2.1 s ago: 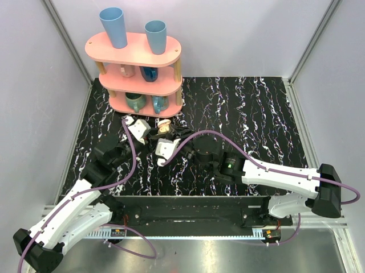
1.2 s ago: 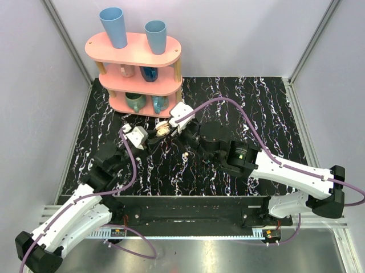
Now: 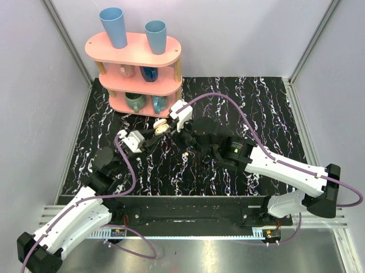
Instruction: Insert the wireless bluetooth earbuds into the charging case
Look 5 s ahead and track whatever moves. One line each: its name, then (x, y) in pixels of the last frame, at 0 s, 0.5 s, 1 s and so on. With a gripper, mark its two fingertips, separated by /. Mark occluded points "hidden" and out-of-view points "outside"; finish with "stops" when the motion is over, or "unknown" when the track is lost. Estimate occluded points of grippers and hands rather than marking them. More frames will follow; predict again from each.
right gripper: (168, 132)/(169, 130) (167, 132)/(168, 129) (165, 131)/(166, 129) (163, 131)/(164, 129) (160, 132)/(162, 130) (159, 133)/(161, 130) (161, 132)/(162, 129) (161, 130)/(162, 127) (161, 127)/(162, 125) stops

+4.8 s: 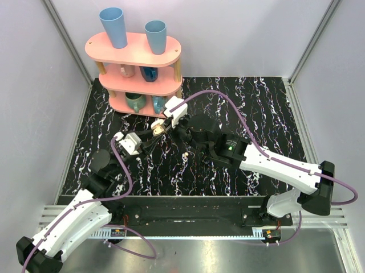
white earbud: hidden hidden (185, 156) (197, 149) stops
right gripper: (163, 126)/(164, 124) (164, 126)/(166, 123) (168, 124)/(170, 121) (201, 129)/(202, 124) (204, 139)/(206, 134) (199, 146)/(203, 143) (199, 147)/(202, 145) (198, 148)/(202, 146) stops

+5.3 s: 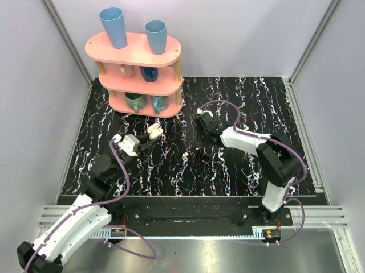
cream earbud charging case: (155, 131) (161, 130) (165, 132) (165, 133) hidden hidden (165, 133) (162, 131) (156, 128) (152, 127) (150, 127)
left gripper: (151, 133)/(159, 138) (157, 131)/(164, 137) (161, 133)/(167, 139) (162, 134)/(167, 140) (162, 134)/(167, 140) (162, 134)/(167, 140) (162, 134)/(167, 140) (159, 132)/(165, 138) (152, 130)/(160, 135) (148, 130)/(156, 134) (146, 131)/(155, 134)
right gripper: (197, 147)/(200, 147) (187, 125)/(189, 124) (176, 132)/(177, 129) (168, 136)/(169, 133) (164, 137)/(166, 135) (162, 138)/(164, 136) (163, 138)/(166, 133) (182, 130)/(185, 123) (203, 122)/(204, 115) (190, 137)/(193, 131) (184, 147)/(189, 143)

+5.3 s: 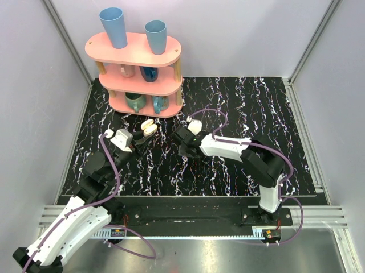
left gripper: (145, 131)/(153, 134) (145, 131)/(153, 135) (145, 131)/(153, 135) (146, 131)/(154, 135) (149, 130)/(157, 135) (152, 128)/(159, 133) stops
right gripper: (180, 154)/(185, 151) (182, 155)/(185, 152) (183, 155)/(185, 153) (186, 147)/(188, 145) (188, 130)/(189, 128) (173, 113)/(175, 111) (159, 121)/(161, 119) (150, 125)/(151, 123) stops

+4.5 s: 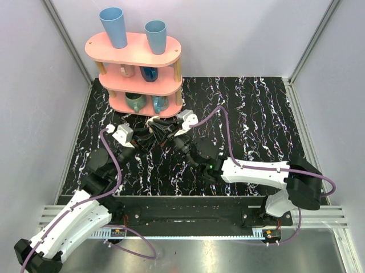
cream earbud charging case: (153, 124) (152, 124) (152, 123) (152, 124) (151, 123) (150, 122) (150, 123) (159, 130) (163, 134) stops
left gripper: (150, 127)/(157, 132) (149, 127)/(156, 131) (148, 127)/(156, 131) (148, 127)/(156, 132) (148, 126)/(155, 131) (147, 126)/(154, 130) (147, 127)/(154, 131) (155, 132)/(162, 138) (159, 135)/(166, 141) stops
right gripper: (148, 124)/(150, 122) (149, 124)/(151, 122) (149, 125)/(152, 122) (148, 125)/(152, 122) (148, 128)/(154, 123) (147, 130)/(157, 122) (151, 123)/(167, 114) (167, 119)/(163, 106) (171, 126)/(163, 116) (170, 131)/(161, 124) (171, 134)/(162, 126)

